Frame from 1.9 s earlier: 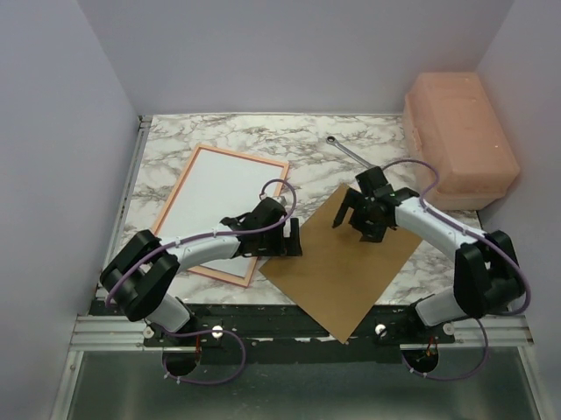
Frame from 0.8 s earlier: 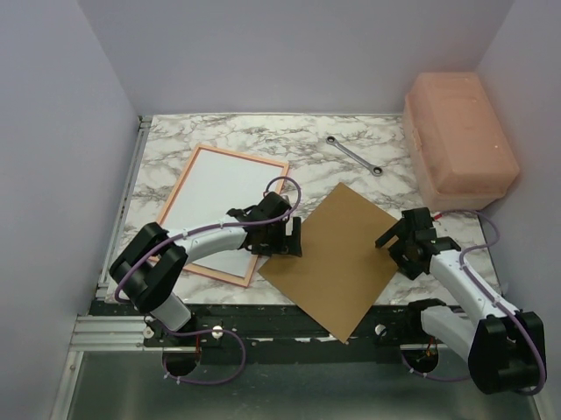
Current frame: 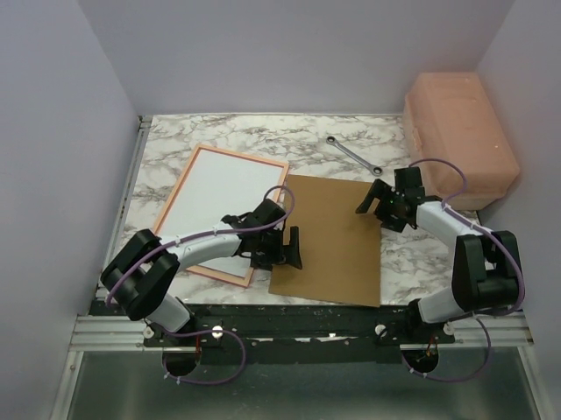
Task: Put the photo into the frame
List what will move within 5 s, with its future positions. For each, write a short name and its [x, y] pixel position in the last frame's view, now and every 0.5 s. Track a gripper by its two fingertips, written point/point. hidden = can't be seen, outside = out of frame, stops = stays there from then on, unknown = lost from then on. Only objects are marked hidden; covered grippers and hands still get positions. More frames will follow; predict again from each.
brown backing board: [330, 237] [333, 240] [332, 240] [328, 240] [321, 239] [292, 241] [288, 246] [288, 246] [289, 244] [281, 239] [318, 198]
robot's left gripper: [274, 268]/[302, 266] [272, 264]/[300, 261] [271, 241]/[299, 238] [276, 239]/[302, 235] [270, 235]/[297, 231] [239, 239]/[268, 234] [226, 239]/[251, 234] [239, 246]/[251, 244] [240, 248]/[251, 246] [238, 245]/[256, 242] [235, 226]/[262, 222]
robot's right gripper: [357, 211]/[380, 225] [362, 223]/[387, 237] [362, 232]/[386, 248] [355, 227]/[377, 242] [351, 231]/[371, 246] [323, 232]/[343, 246] [325, 233]/[347, 247] [323, 236]/[343, 250] [319, 239]/[335, 252] [323, 236]/[323, 236] [349, 190]/[349, 190]

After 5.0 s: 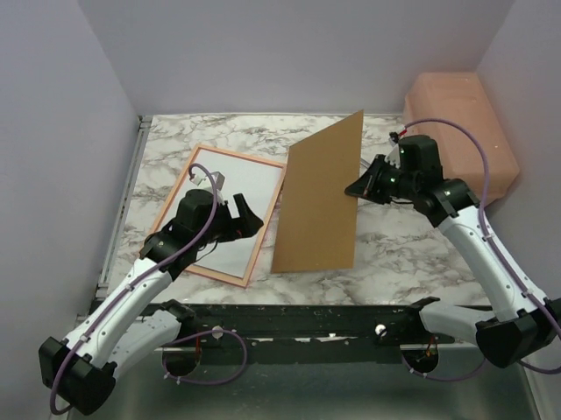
brown backing board: [318, 198] [329, 213] [314, 205] [302, 202] [275, 193] [270, 191] [261, 190] [257, 189] [243, 180] [228, 170] [211, 160]
robot's left gripper: [235, 226]/[262, 222] [239, 228]/[265, 224] [242, 227]/[268, 223] [246, 207]/[273, 205] [247, 190]/[276, 191] [240, 170]/[270, 168] [249, 165]/[265, 166] [249, 168]/[253, 169] [248, 171]/[249, 171] [203, 179]/[204, 179] [173, 163]/[173, 162]
robot's right gripper: [348, 191]/[348, 191] [357, 200]/[357, 200] [338, 191]/[341, 192] [310, 170]/[325, 179] [270, 156]/[284, 165] [271, 151]/[287, 161] [304, 184]/[323, 192] [312, 207]/[337, 216] [318, 219]/[343, 226] [314, 230]/[337, 237] [281, 241]/[301, 246]

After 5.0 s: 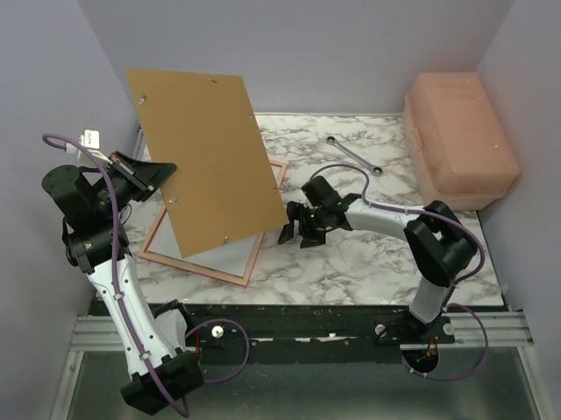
brown backing board: [210, 160] [200, 136] [195, 125] [202, 133] [209, 147] [220, 161] [242, 208] [265, 228] [274, 226] [277, 223] [282, 223]
wooden picture frame with white insert: [219, 210] [218, 209] [211, 206] [226, 220] [264, 227] [280, 228] [285, 233] stops
robot's left gripper: [172, 163]/[173, 162] [159, 149]/[160, 149] [157, 147]/[157, 147] [162, 153]/[163, 153] [168, 158]/[168, 158] [175, 164]/[176, 164] [201, 199]/[202, 199] [227, 218]/[228, 218] [238, 215]/[238, 215] [240, 211]/[240, 211] [247, 209]/[247, 209]
robot's right gripper: [280, 241]/[301, 245] [256, 228]/[272, 234] [255, 227]/[259, 227] [278, 228]/[281, 229] [317, 235]/[320, 235] [333, 237]/[336, 238] [332, 240]/[348, 239] [336, 233]/[355, 237] [339, 242]/[355, 250] [334, 243]/[349, 252] [331, 242]/[345, 251]

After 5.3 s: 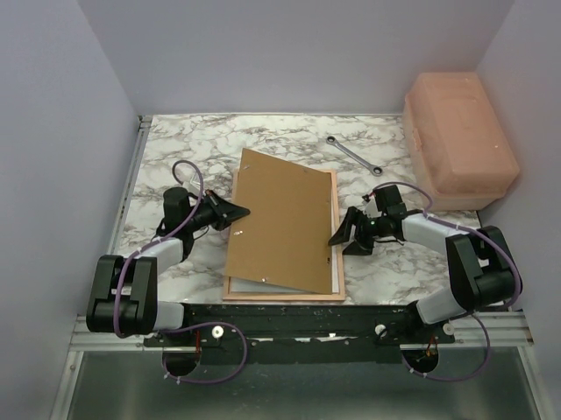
brown backing board: [284, 222] [286, 224] [288, 225] [287, 227] [287, 228] [287, 230] [287, 232] [291, 230] stops
robot's left gripper: [248, 209]/[249, 209] [251, 214]/[251, 213] [253, 214]/[253, 213] [246, 226]/[257, 217] [239, 228]/[258, 221] [227, 231]/[253, 227] [224, 246]/[250, 240] [235, 248]/[256, 241] [234, 252]/[256, 245] stops
robot's right gripper: [330, 243]/[343, 252] [329, 243]/[342, 252] [330, 244]/[343, 253] [331, 246]/[345, 255] [333, 247]/[347, 255] [335, 246]/[354, 255] [331, 246]/[350, 255] [328, 248]/[348, 257] [326, 251]/[348, 258] [331, 256]/[354, 259] [335, 257]/[350, 259]

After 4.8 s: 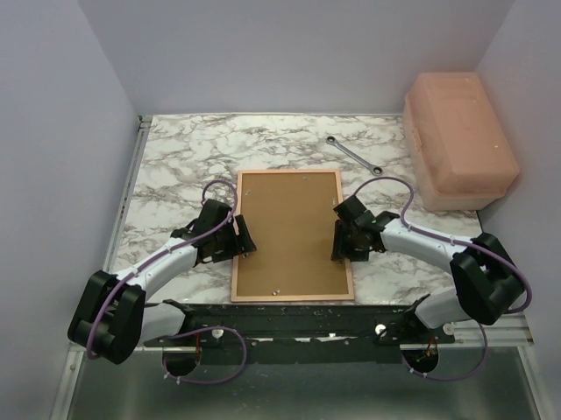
robot's right gripper: [335, 257]/[350, 259] [335, 258]/[353, 261] [346, 260]/[351, 261] stops

